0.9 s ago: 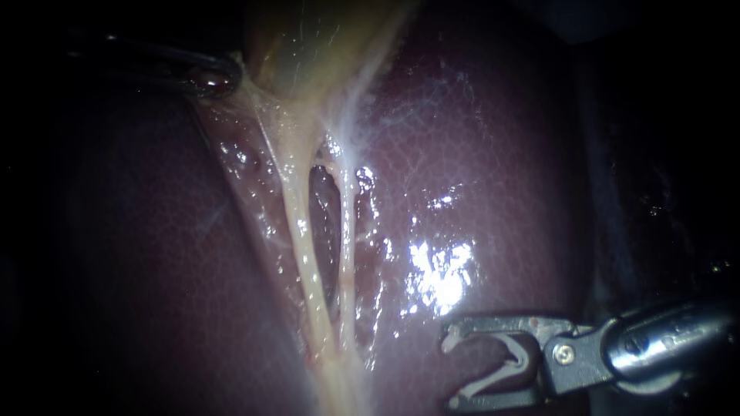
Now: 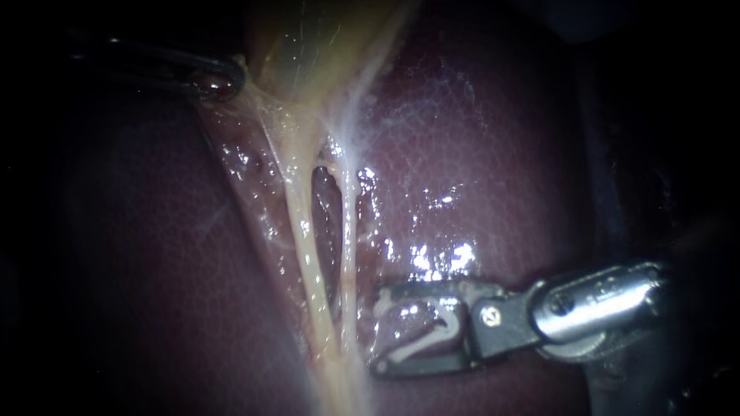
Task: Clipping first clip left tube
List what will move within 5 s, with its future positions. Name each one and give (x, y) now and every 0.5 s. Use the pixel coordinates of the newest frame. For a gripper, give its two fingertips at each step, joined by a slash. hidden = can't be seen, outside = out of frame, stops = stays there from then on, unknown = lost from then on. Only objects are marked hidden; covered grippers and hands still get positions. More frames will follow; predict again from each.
white surgical clip: (421, 328) (385, 291) (373, 288) (362, 288) (345, 292) (354, 293) (371, 293) (387, 292) (367, 292) (346, 291) (327, 293)
thin white tube: (349, 257) (349, 257) (343, 255) (332, 252) (318, 250) (324, 251) (335, 253) (346, 254) stops
right gripper: (377, 297)/(371, 369) (348, 263)/(340, 335) (338, 264)/(329, 326) (327, 269)/(321, 327) (309, 276)/(302, 333) (316, 277)/(312, 335) (329, 277)/(331, 337) (342, 277)/(350, 339) (325, 278)/(328, 336) (308, 279)/(306, 333) (290, 284)/(285, 332)

